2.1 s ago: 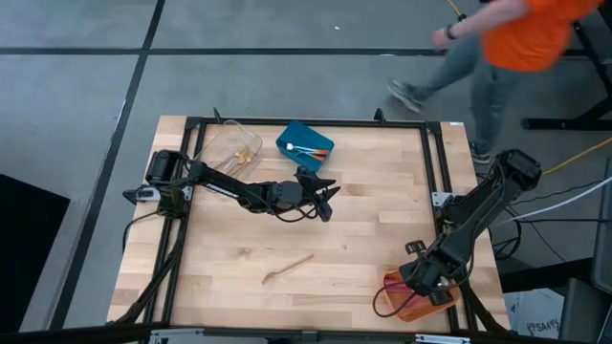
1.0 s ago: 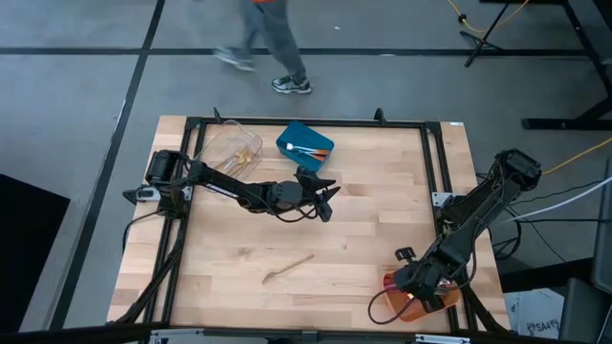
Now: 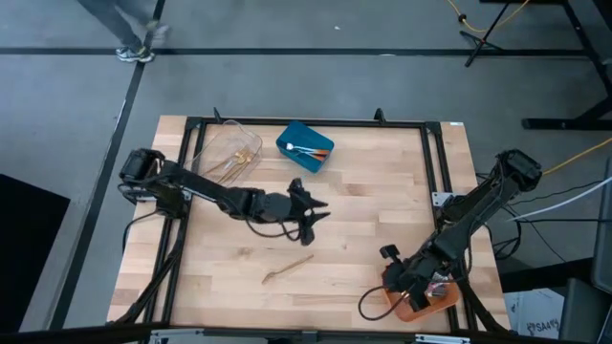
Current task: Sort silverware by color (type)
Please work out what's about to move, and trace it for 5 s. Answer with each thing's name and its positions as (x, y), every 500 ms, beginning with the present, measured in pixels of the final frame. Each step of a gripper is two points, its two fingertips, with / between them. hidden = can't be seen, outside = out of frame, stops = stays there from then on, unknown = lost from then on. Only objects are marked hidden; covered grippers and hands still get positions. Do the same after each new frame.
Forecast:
gold fork: (287, 269) (287, 269) (287, 269) (287, 269) (287, 269) (287, 269) (287, 269) (287, 269) (291, 259) (303, 241) (316, 223)
robot's left gripper: (328, 205)/(330, 212) (310, 248)/(310, 256) (299, 264)/(299, 272) (289, 267)/(290, 275) (284, 263)/(285, 270) (282, 267)/(282, 274) (280, 269)/(280, 276) (278, 267)/(278, 272) (282, 263)/(282, 263) (301, 245)/(301, 246) (323, 220)/(323, 220)
robot's right gripper: (388, 292)/(385, 286) (380, 273)/(376, 268) (365, 249)/(362, 244) (360, 245)/(358, 240) (360, 245)/(357, 240) (360, 245)/(357, 240) (360, 245)/(357, 240) (358, 246)/(355, 240) (355, 244)/(352, 239) (345, 237)/(343, 232) (335, 212)/(334, 207)

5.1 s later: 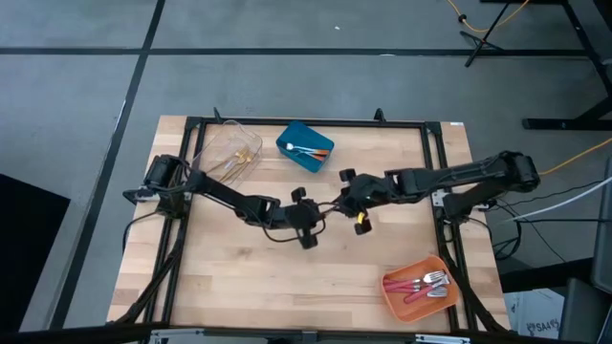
gold fork: (318, 219) (319, 218) (320, 218) (321, 218) (319, 217) (314, 213) (300, 197) (296, 187) stops
robot's left gripper: (325, 217)/(325, 217) (327, 214)/(327, 214) (327, 214)/(327, 214) (327, 213)/(327, 214) (322, 206)/(323, 212) (286, 199)/(287, 205) (249, 197)/(250, 202) (264, 192)/(268, 197) (282, 189)/(285, 195) (289, 187)/(291, 193) (291, 183)/(294, 188)
robot's right gripper: (334, 210)/(333, 205) (332, 213)/(330, 208) (332, 211)/(331, 208) (332, 211)/(332, 211) (331, 212)/(331, 212) (316, 207)/(316, 207) (295, 196)/(295, 196) (291, 187)/(291, 187) stops

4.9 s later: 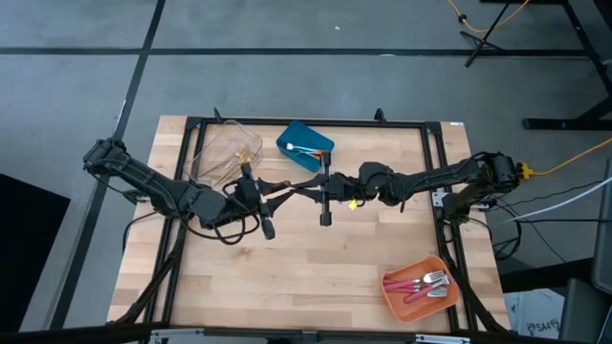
gold fork: (298, 187) (298, 188) (298, 189) (298, 189) (297, 190) (289, 183) (286, 158) (265, 141) (235, 140) (229, 157) (230, 163)
robot's left gripper: (291, 183)/(293, 189) (295, 185)/(297, 191) (296, 188)/(296, 189) (296, 188)/(296, 188) (296, 189)/(296, 189) (297, 181)/(297, 181) (300, 156)/(300, 156) (263, 135)/(264, 135) (225, 143)/(226, 143) (217, 162)/(217, 163) (223, 161)/(224, 161)
robot's right gripper: (291, 189)/(291, 189) (291, 190)/(291, 190) (291, 190)/(291, 190) (291, 191)/(291, 189) (293, 193)/(293, 183) (327, 188)/(328, 178) (368, 174)/(369, 164) (382, 180)/(383, 171) (373, 191)/(373, 182) (371, 195)/(371, 186) (370, 196)/(370, 187)

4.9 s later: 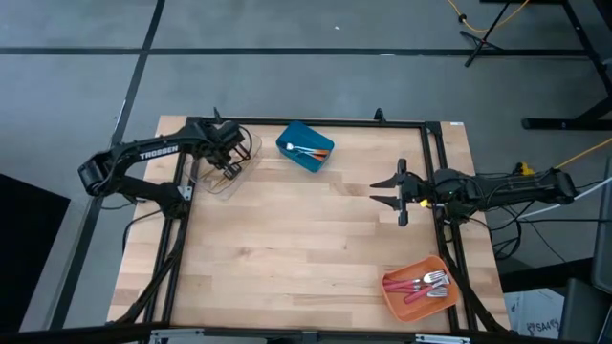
robot's left gripper: (223, 161)/(223, 161) (226, 160)/(226, 161) (231, 157)/(231, 157) (228, 165)/(229, 166) (227, 165)/(230, 167) (233, 154)/(235, 156) (260, 147)/(260, 147) (261, 153)/(261, 153) (232, 162)/(232, 162) (234, 180)/(234, 180) (230, 182)/(230, 182)

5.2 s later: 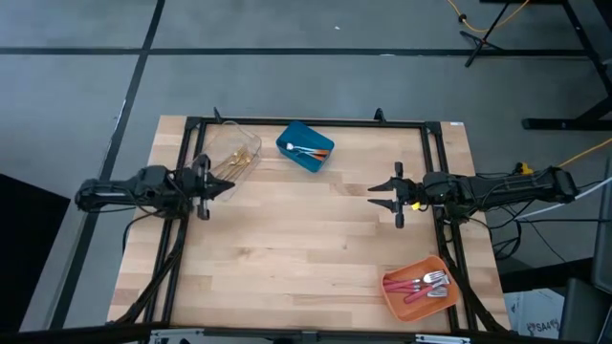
robot's right gripper: (368, 199)/(368, 191) (368, 199)/(368, 191) (368, 199)/(368, 191) (368, 200)/(368, 191) (367, 194)/(368, 184) (384, 195)/(383, 184) (394, 194)/(393, 184) (397, 201)/(395, 191) (405, 200)/(403, 191) (402, 202)/(400, 193) (391, 198)/(390, 189)

